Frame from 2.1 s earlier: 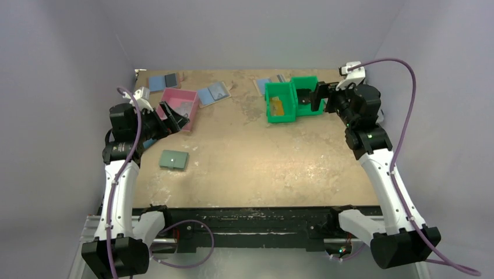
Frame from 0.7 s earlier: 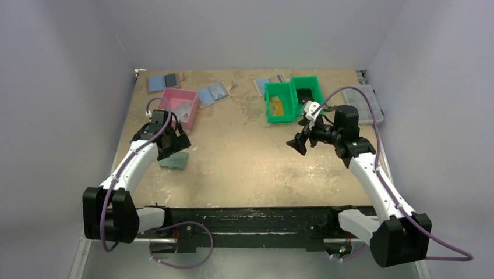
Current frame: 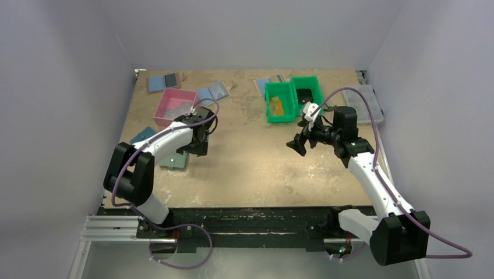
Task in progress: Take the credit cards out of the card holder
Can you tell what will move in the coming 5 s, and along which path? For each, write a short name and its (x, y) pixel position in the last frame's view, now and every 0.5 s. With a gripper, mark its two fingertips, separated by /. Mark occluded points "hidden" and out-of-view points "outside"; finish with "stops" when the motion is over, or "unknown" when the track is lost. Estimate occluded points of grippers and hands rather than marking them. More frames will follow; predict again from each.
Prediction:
green card holder: (174, 160) (174, 160) (173, 159) (224, 160) (253, 161) (255, 160) (256, 159) (255, 158) (255, 159) stops
robot's left gripper: (182, 153)/(197, 154) (179, 155)/(187, 158) (182, 156)/(183, 156) (239, 162)/(240, 162) (262, 153)/(272, 157) (240, 140)/(263, 144) (235, 160)/(255, 162) (237, 166)/(255, 166) (241, 161)/(257, 162) (241, 161)/(254, 162) (244, 160)/(255, 158)
robot's right gripper: (287, 143)/(298, 124) (287, 143)/(298, 124) (287, 143)/(298, 124) (287, 143)/(298, 124) (289, 143)/(300, 124) (289, 151)/(296, 130) (284, 158)/(287, 138) (264, 158)/(269, 146) (260, 160)/(267, 151) (258, 160)/(265, 152) (260, 158)/(261, 157)

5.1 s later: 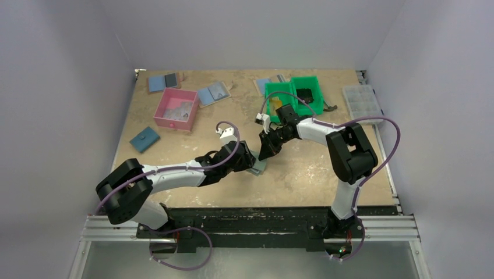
robot's left gripper: (246, 160)/(255, 158) (245, 163)/(251, 160) (246, 162)/(253, 158) (248, 160)/(254, 156) (253, 159)/(253, 159) (250, 164)/(251, 164) (240, 173)/(243, 172) (229, 169)/(241, 168) (230, 153)/(243, 154) (234, 130)/(251, 140) (235, 127)/(250, 146)
robot's right gripper: (259, 158)/(260, 158) (260, 157)/(260, 156) (260, 157)/(260, 156) (259, 157)/(260, 156) (261, 157)/(261, 156) (261, 157)/(261, 156) (261, 157)/(263, 155) (263, 151)/(270, 139) (276, 152)/(279, 136) (282, 157)/(283, 137) (288, 166)/(290, 141)

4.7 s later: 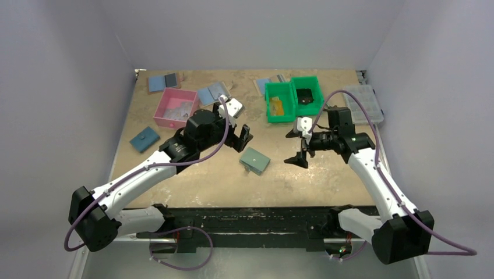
robot's left gripper: (234, 120)/(252, 136) (238, 137)/(248, 157) (242, 139)/(249, 162) (248, 146)/(248, 167) (243, 147)/(240, 164) (248, 151)/(246, 164) (252, 155)/(251, 156) (257, 156)/(258, 157) (258, 173)/(258, 173) (250, 169)/(251, 169) (240, 166)/(241, 166)
robot's right gripper: (284, 160)/(286, 137) (290, 168)/(292, 144) (291, 168)/(293, 143) (291, 169)/(293, 145) (291, 170)/(293, 145) (291, 170)/(293, 145) (291, 170)/(293, 146) (290, 172)/(292, 148) (282, 173)/(283, 151) (279, 176)/(280, 154) (277, 177)/(277, 156)

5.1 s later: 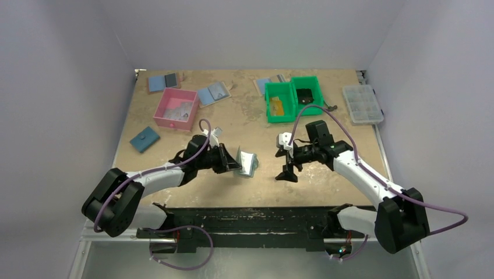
green card holder: (247, 163) (243, 162) (237, 162) (233, 165) (232, 165) (234, 165) stops
robot's left gripper: (240, 166)/(241, 166) (235, 167)/(236, 167) (227, 170)/(228, 169) (217, 177)/(218, 176) (210, 178)/(216, 175) (203, 160)/(213, 157) (222, 154)/(231, 150) (228, 159)/(241, 155) (224, 159)/(239, 154) (228, 157)/(244, 152) (227, 158)/(243, 153)
robot's right gripper: (275, 178)/(275, 156) (257, 174)/(254, 152) (251, 172)/(253, 153) (252, 164)/(254, 154) (252, 159)/(253, 155) (249, 161)/(251, 155) (250, 161)/(251, 154) (253, 157)/(254, 150) (253, 157)/(254, 150) (254, 158)/(256, 151) (258, 160)/(260, 154)

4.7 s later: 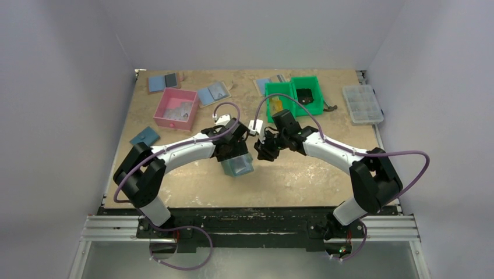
green card holder: (237, 164) (236, 166) (235, 168) (235, 170) (231, 173) (228, 176) (230, 175) (241, 165) (247, 160) stops
robot's left gripper: (228, 157)/(244, 152) (228, 158)/(244, 153) (231, 163)/(240, 160) (226, 170)/(231, 169) (220, 175)/(228, 173) (213, 179)/(218, 178) (210, 181)/(215, 180) (214, 174)/(220, 173) (221, 165)/(226, 165) (221, 162)/(232, 160) (225, 169)/(235, 166)
robot's right gripper: (257, 159)/(259, 152) (259, 160)/(260, 153) (257, 156)/(259, 150) (254, 162)/(255, 155) (249, 169)/(251, 158) (242, 172)/(244, 164) (245, 162)/(245, 161) (254, 149)/(254, 149) (256, 145)/(260, 137) (256, 158)/(258, 154) (255, 160)/(259, 153)

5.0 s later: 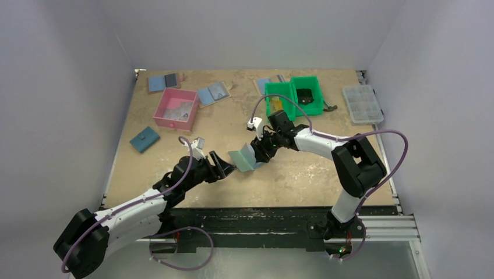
robot's left gripper: (225, 169)/(235, 166) (224, 174)/(234, 171) (224, 174)/(234, 171) (224, 175)/(234, 172) (226, 174)/(235, 170) (228, 172)/(236, 168) (227, 161)/(234, 157) (225, 160)/(232, 157) (228, 172)/(231, 171) (237, 175)/(238, 175) (249, 170)/(251, 170)
robot's right gripper: (255, 160)/(259, 153) (257, 158)/(261, 151) (258, 157)/(263, 149) (259, 158)/(264, 149) (257, 159)/(260, 153) (250, 165)/(253, 159) (241, 175)/(243, 169) (237, 169)/(239, 163) (235, 168)/(237, 162) (236, 165)/(238, 160) (241, 160)/(243, 154)

